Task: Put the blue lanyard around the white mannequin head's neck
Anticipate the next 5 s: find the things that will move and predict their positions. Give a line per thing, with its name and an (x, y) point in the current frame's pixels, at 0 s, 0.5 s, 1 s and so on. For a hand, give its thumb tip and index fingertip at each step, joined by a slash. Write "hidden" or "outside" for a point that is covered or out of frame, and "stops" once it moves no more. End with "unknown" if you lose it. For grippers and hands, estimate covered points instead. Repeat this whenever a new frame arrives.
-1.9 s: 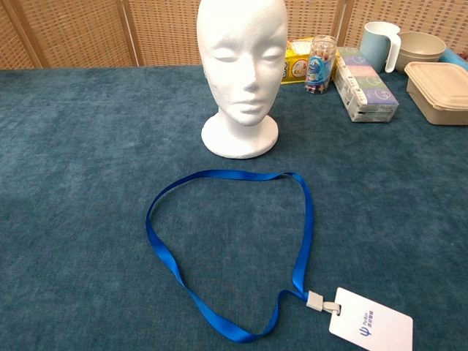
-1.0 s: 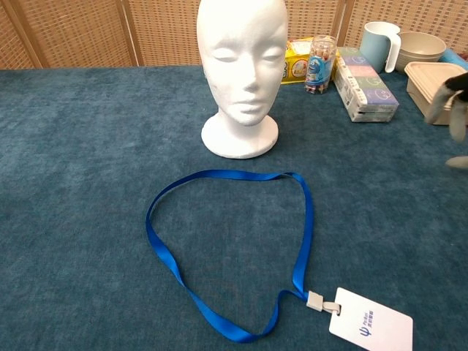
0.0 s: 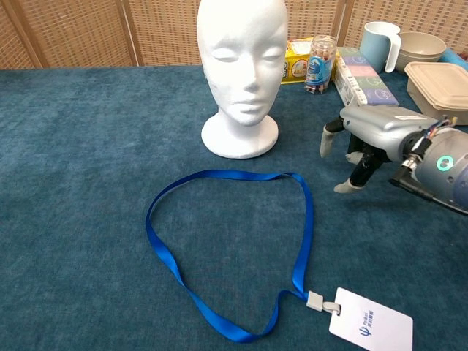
right robot hand: (336, 189)/(323, 155) (333, 189)/(324, 156) (316, 195)/(309, 162) (306, 205)/(299, 170) (298, 205)/(293, 170) (298, 197)/(296, 163) (298, 189)/(296, 164) (299, 183)/(297, 166) (303, 178)/(301, 170) (306, 176)/(306, 173) (308, 174)/(308, 170)

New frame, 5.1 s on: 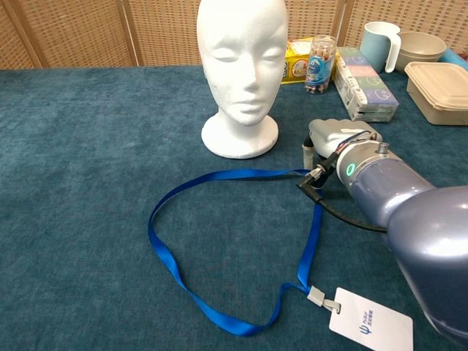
left robot hand: outside outside (88, 151)/(82, 125) (145, 173)/(137, 151) (176, 192)/(167, 175) (192, 197)/(183, 180) (192, 196)/(182, 185) (192, 197)/(183, 188) (189, 189)/(181, 187) (186, 186)/(175, 184) (177, 180)/(166, 178)
right robot hand: (308, 173)/(308, 170) (307, 173)/(307, 167) (309, 173)/(309, 168) (314, 174)/(314, 169) (318, 177)/(318, 172) (321, 177)/(321, 172) (322, 177)/(322, 172) (325, 175)/(325, 170) (327, 174)/(327, 169) (326, 173)/(327, 168) (325, 170)/(325, 167)

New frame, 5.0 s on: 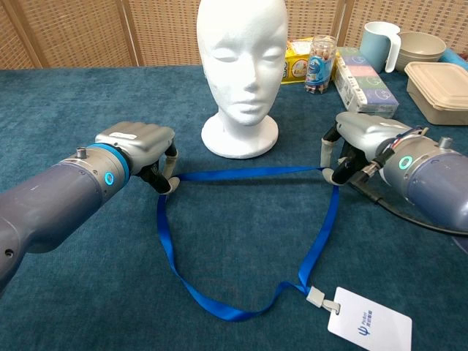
blue lanyard with badge: (284, 257) (284, 255) (285, 252) (282, 237) (274, 197) (254, 132) (252, 99) (241, 67) (246, 60) stops
left robot hand: (177, 180)/(166, 178) (175, 175)/(165, 174) (175, 172)/(165, 170) (164, 138)/(151, 139) (154, 64)/(137, 67) (136, 0)/(117, 0) outside outside outside outside outside
right robot hand: (325, 170)/(325, 167) (328, 167)/(328, 163) (331, 161)/(332, 156) (337, 132)/(337, 127) (332, 85)/(331, 78) (341, 26)/(338, 18) outside outside outside outside outside

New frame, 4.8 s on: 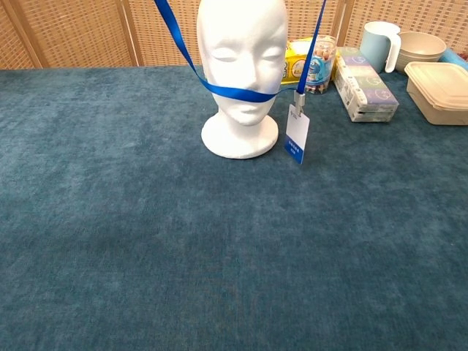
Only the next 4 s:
blue lanyard with badge: (247, 60) (250, 60) (251, 61) (250, 64) (257, 89) (261, 116) (260, 124) stops
left robot hand: outside outside outside outside (181, 8)/(178, 0) (178, 8)/(173, 0) (169, 12)/(163, 0) (103, 37)/(95, 9) outside

